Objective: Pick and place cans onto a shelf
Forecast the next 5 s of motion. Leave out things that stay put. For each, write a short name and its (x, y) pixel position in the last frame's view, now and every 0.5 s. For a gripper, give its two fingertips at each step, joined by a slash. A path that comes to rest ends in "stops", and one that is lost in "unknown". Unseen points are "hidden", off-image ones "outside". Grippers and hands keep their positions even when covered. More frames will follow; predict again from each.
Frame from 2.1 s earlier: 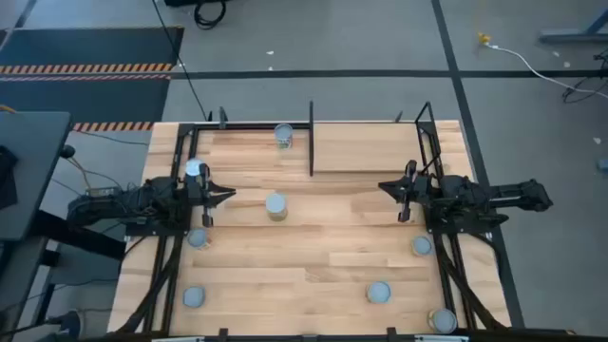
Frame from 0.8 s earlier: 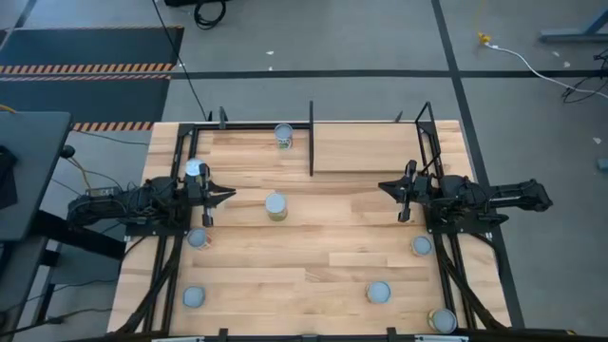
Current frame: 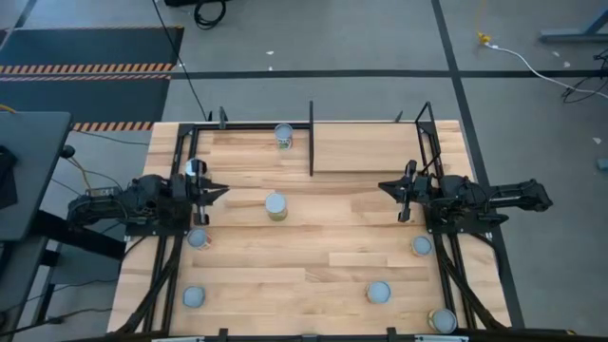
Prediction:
robot's left gripper: (228, 186)/(229, 188) (243, 184)/(243, 185) (253, 160)/(254, 161) (245, 171)/(244, 172) (247, 187)/(247, 189) (243, 208)/(242, 210) (242, 196)/(242, 198) (244, 190)/(243, 192) (244, 187)/(244, 189) (234, 190)/(234, 192) (226, 179)/(226, 180)
robot's right gripper: (378, 185)/(378, 183) (378, 185)/(378, 183) (378, 185)/(378, 183) (389, 177)/(388, 176) (369, 172)/(369, 172) (301, 203)/(302, 199) (278, 223)/(281, 202) (264, 215)/(268, 190) (267, 210)/(270, 187) (273, 215)/(275, 192) (275, 215)/(277, 195)

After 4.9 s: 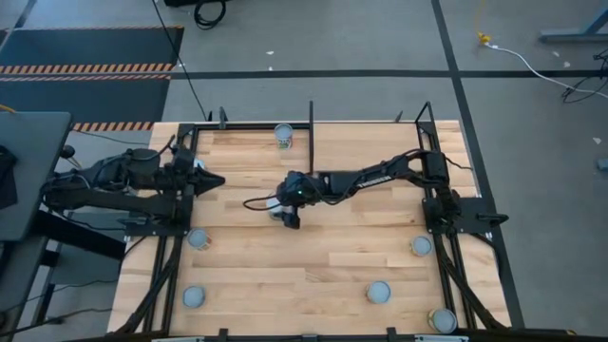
green-labelled can: (276, 206) (272, 201) (307, 161) (350, 121) stops
robot's left gripper: (226, 180)/(226, 181) (226, 177)/(226, 179) (227, 176)/(227, 177) (239, 169)/(239, 171) (255, 152)/(255, 153) (247, 133)/(247, 135) (232, 129)/(233, 130) (214, 144)/(224, 148) (208, 165)/(223, 169) (198, 168)/(209, 172) (198, 165)/(209, 168)
robot's right gripper: (274, 215)/(277, 194) (267, 208)/(272, 191) (304, 149)/(319, 135) (348, 119)/(365, 114) (339, 117)/(355, 112) (342, 121)/(361, 116) (343, 122)/(364, 116) (341, 110)/(360, 101) (349, 105)/(367, 93) stops

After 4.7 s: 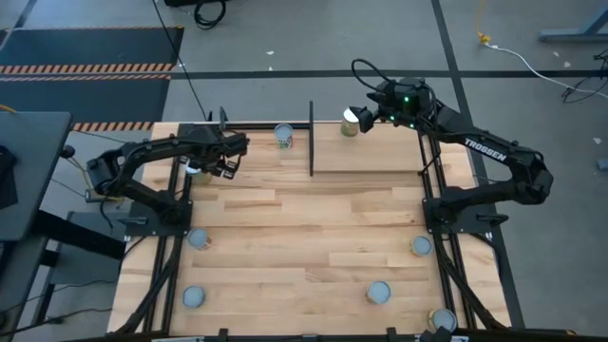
yellow-green-labelled can: (198, 172) (197, 171) (204, 177) (242, 207) (280, 237) (291, 243) (292, 242) (292, 242) (292, 241) (313, 214) (364, 158)
robot's left gripper: (200, 167)/(210, 170) (196, 169)/(206, 172) (205, 169)/(206, 169) (243, 192)/(243, 192) (282, 246)/(282, 246) (298, 243)/(300, 249) (264, 220)/(269, 236) (223, 214)/(229, 228) (220, 209)/(227, 222) (227, 203)/(234, 216) (260, 184)/(269, 196)
robot's right gripper: (350, 108)/(366, 96) (350, 110)/(366, 97) (346, 128)/(357, 109) (338, 179)/(342, 158) (328, 256)/(325, 229) (331, 256)/(329, 230) (307, 261)/(304, 234) (283, 254)/(284, 228) (286, 252)/(288, 229) (308, 220)/(311, 198) (353, 162)/(363, 146)

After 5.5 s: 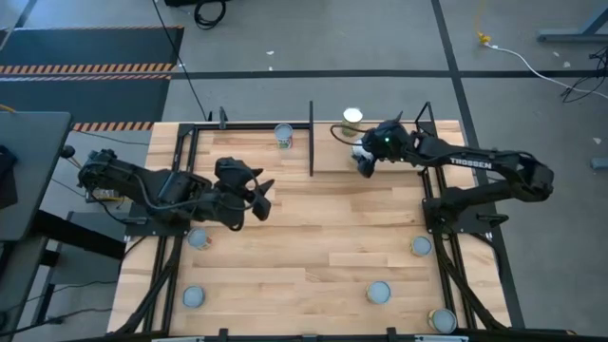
robot's right gripper: (352, 157)/(362, 141) (343, 146)/(354, 129) (366, 167)/(379, 156) (359, 156)/(372, 148) (352, 128)/(365, 122) (354, 135)/(357, 121) (345, 120)/(352, 109) (352, 114)/(352, 114) (358, 114)/(358, 114) (359, 116)/(359, 115) (354, 108)/(357, 106)

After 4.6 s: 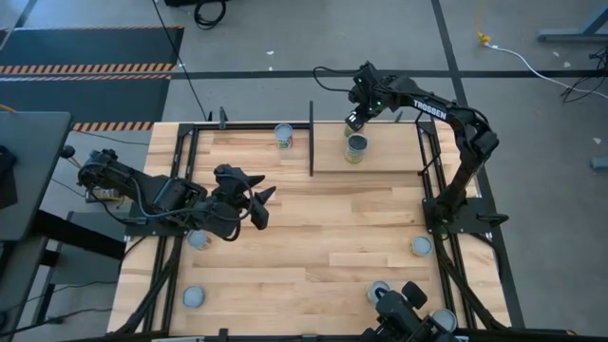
green and orange labelled can: (378, 293) (378, 293) (378, 293) (378, 293) (378, 293) hidden hidden hidden (388, 123) (383, 127) (382, 127)
robot's left gripper: (265, 177)/(275, 187) (265, 177)/(275, 187) (265, 184)/(275, 195) (267, 221)/(272, 234) (259, 237)/(263, 252) stops
robot's right gripper: (359, 116)/(359, 115) (352, 104)/(355, 101) (339, 171)/(339, 157) (376, 264)/(371, 238) (382, 311)/(375, 281) (383, 307)/(373, 280) (384, 291)/(376, 272) (387, 193)/(384, 174) (390, 134)/(391, 117) (383, 137)/(387, 123) (379, 134)/(385, 118)

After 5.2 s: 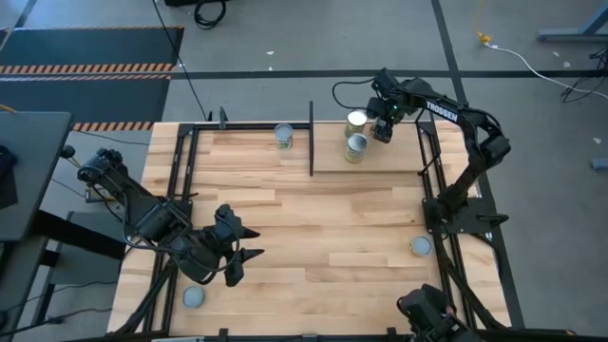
robot's left gripper: (260, 236)/(264, 251) (260, 236)/(264, 251) (260, 236)/(264, 251) (260, 236)/(264, 251) (266, 237)/(270, 251) (285, 182)/(292, 193) (277, 124)/(288, 138) (276, 127)/(280, 140) (283, 136)/(284, 146) (285, 137)/(285, 143) (281, 144)/(281, 144)
robot's right gripper: (379, 134)/(385, 118) (376, 134)/(385, 119) (376, 129)/(387, 112) (356, 147)/(365, 127) (330, 199)/(337, 175) (331, 190)/(333, 161) (379, 157)/(384, 129) (392, 160)/(399, 136) (370, 160)/(379, 137) (369, 156)/(379, 135) (368, 148)/(377, 124)

